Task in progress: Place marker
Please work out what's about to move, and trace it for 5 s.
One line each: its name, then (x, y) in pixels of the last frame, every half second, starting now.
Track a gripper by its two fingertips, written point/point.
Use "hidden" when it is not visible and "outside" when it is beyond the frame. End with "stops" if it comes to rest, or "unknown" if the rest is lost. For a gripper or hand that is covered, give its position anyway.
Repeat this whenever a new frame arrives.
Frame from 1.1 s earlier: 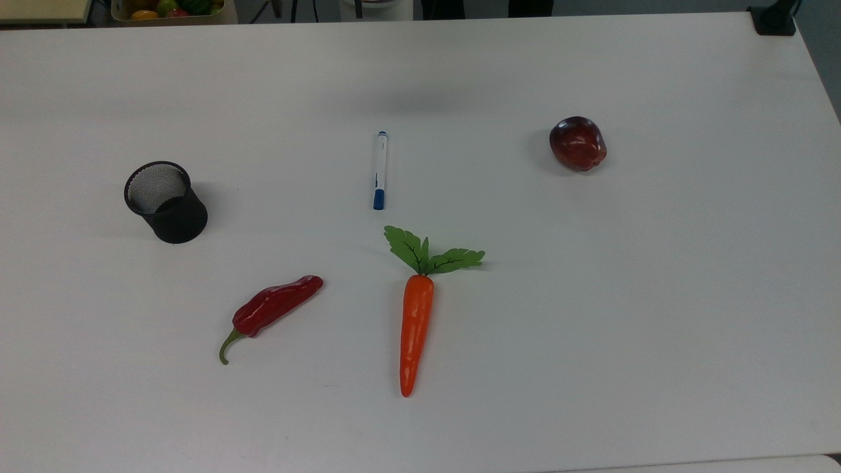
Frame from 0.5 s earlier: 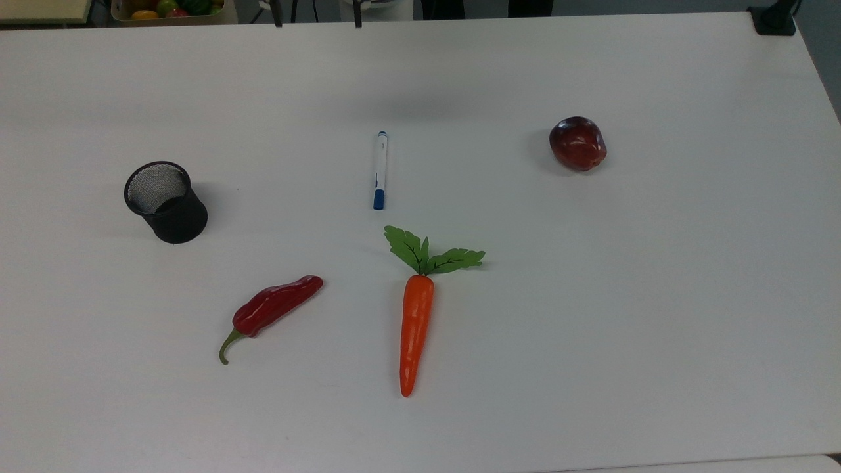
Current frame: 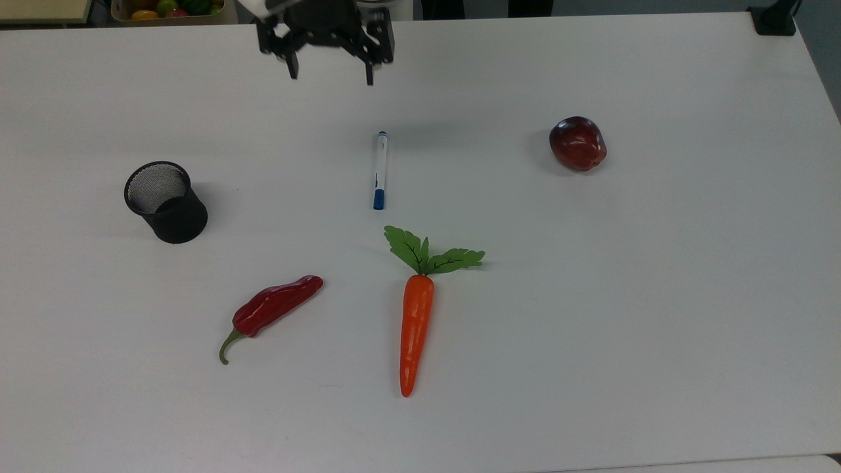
white marker with blue cap: (380, 171) (380, 171) (380, 171) (380, 171) (380, 171) (382, 164) (387, 135) (321, 118) (208, 130) (132, 160) (129, 190)
gripper: (297, 74)/(366, 78) (327, 128)/(387, 130) (337, 161)/(392, 162) (354, 187)/(396, 186) (375, 191)/(385, 191) (376, 186)/(386, 186) (386, 153)/(397, 154) (322, 131)/(334, 133) (184, 139)/(196, 143) (100, 168)/(111, 173) (105, 208)/(116, 213)

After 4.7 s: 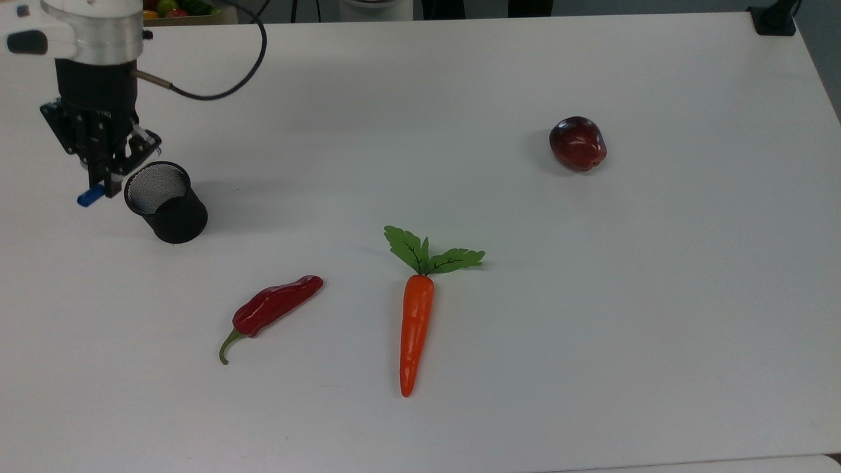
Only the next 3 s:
white marker with blue cap: (124, 177) (135, 201) (156, 200) (164, 204) stops
gripper: (101, 188)/(112, 192) (114, 215)/(124, 219) (114, 215)/(146, 227) (113, 209)/(173, 230) (186, 219)/(254, 235) (258, 144)/(328, 155) (290, 51)/(361, 54)

